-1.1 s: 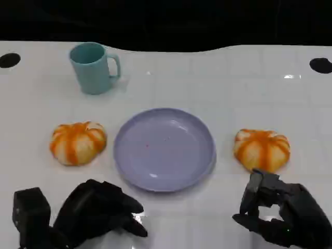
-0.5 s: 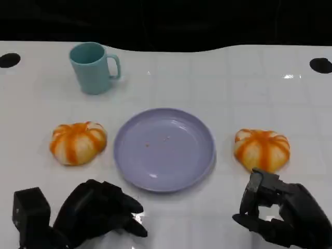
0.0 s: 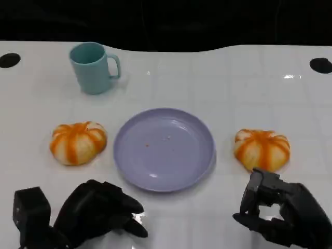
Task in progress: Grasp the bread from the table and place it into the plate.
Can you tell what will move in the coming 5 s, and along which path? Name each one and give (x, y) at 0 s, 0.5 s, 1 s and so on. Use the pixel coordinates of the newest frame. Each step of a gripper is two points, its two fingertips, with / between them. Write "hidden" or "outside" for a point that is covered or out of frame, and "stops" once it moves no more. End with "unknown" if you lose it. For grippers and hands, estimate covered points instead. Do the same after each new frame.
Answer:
orange striped bread roll: (262, 150) (262, 150) (262, 150) (262, 150) (262, 150) (261, 150) (260, 150) (260, 146) (259, 137) (237, 120) (200, 126)
right gripper: (233, 215)/(242, 213) (242, 198)/(229, 164) (247, 193)/(232, 151) (253, 188)/(235, 137) (257, 184)/(237, 131) (257, 181)/(239, 132) (257, 178)/(241, 132) (256, 169)/(244, 133) (254, 161)/(246, 129) (233, 146)/(224, 112) (198, 152)/(186, 118)

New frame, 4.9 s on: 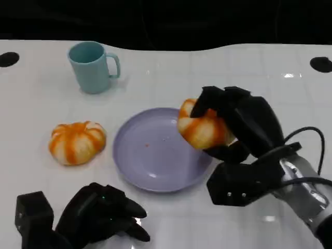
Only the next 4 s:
orange striped bread roll: (205, 125) (183, 133) (174, 146) (156, 166) stops
right gripper: (203, 150)/(192, 116) (182, 158)/(167, 124) (176, 162)/(158, 123) (174, 160)/(157, 111) (188, 167)/(173, 125) (209, 179)/(206, 164) (226, 207)/(234, 201) (231, 216)/(240, 211) (237, 225)/(245, 222)

